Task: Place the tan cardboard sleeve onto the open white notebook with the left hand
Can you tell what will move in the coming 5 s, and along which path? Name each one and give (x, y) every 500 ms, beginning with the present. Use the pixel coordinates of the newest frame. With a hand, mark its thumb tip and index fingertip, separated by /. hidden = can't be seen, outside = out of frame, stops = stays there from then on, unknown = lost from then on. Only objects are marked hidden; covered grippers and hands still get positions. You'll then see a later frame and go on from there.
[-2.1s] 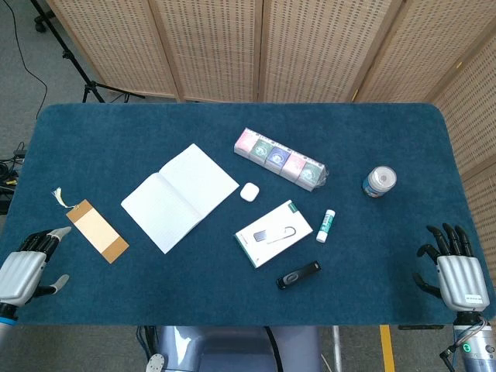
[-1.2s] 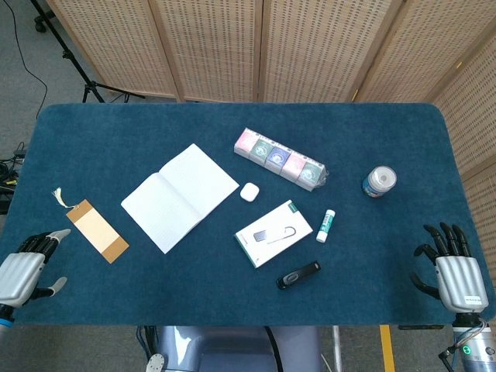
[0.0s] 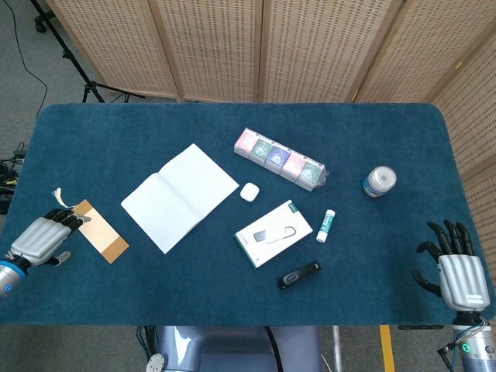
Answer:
left robot hand: (69, 253)/(90, 220) (75, 255)/(99, 224) (79, 254)/(107, 222) (77, 257)/(104, 228) (76, 246)/(101, 222) (86, 243)/(113, 220) (88, 243)/(116, 221) (90, 242)/(118, 221) (94, 240)/(122, 222) (96, 239)/(124, 221) (98, 237)/(127, 220)
right robot hand: (413, 271)/(418, 252) (414, 270)/(419, 251) (416, 268)/(421, 249) (415, 267)/(419, 249) (414, 265)/(420, 248) (417, 263)/(423, 246) (418, 261)/(425, 243) (419, 260)/(426, 242) (420, 259)/(427, 241) stops

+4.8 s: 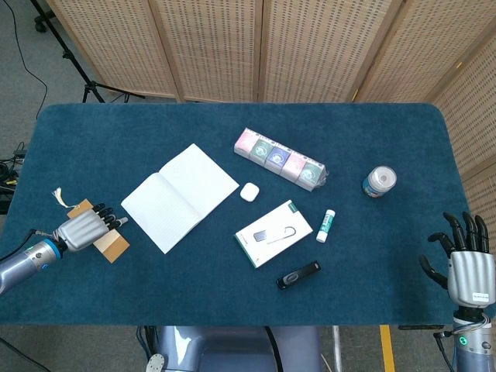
tan cardboard sleeve with tassel: (98, 230) (98, 230) (99, 230) (99, 229) (100, 229) (102, 227) (105, 216) (121, 203) (147, 191) (169, 184) (186, 187)
left robot hand: (98, 237)/(127, 220) (98, 236)/(128, 220) (100, 236)/(126, 222) (102, 234)/(126, 222) (102, 233)/(127, 222) (104, 231)/(127, 220) (108, 220)/(129, 208) (124, 207)/(146, 195) (150, 195)/(171, 185) (172, 188)/(193, 177) (188, 191)/(210, 181)
right robot hand: (422, 257)/(429, 239) (421, 256)/(429, 239) (422, 253)/(431, 237) (421, 253)/(431, 237) (421, 253)/(431, 237) (422, 253)/(431, 237) (420, 253)/(430, 237) (419, 253)/(429, 237) (422, 252)/(432, 236) (428, 250)/(439, 234) (432, 249)/(443, 233)

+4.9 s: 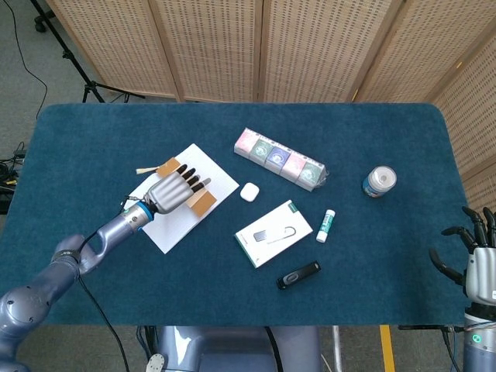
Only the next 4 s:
left robot hand: (188, 191)/(210, 181) (189, 192)/(210, 181) (190, 192)/(212, 181) (191, 193)/(213, 183) (188, 196)/(212, 182) (184, 198)/(211, 181) (176, 194)/(206, 172) (168, 198)/(194, 166) (127, 220)/(136, 176)

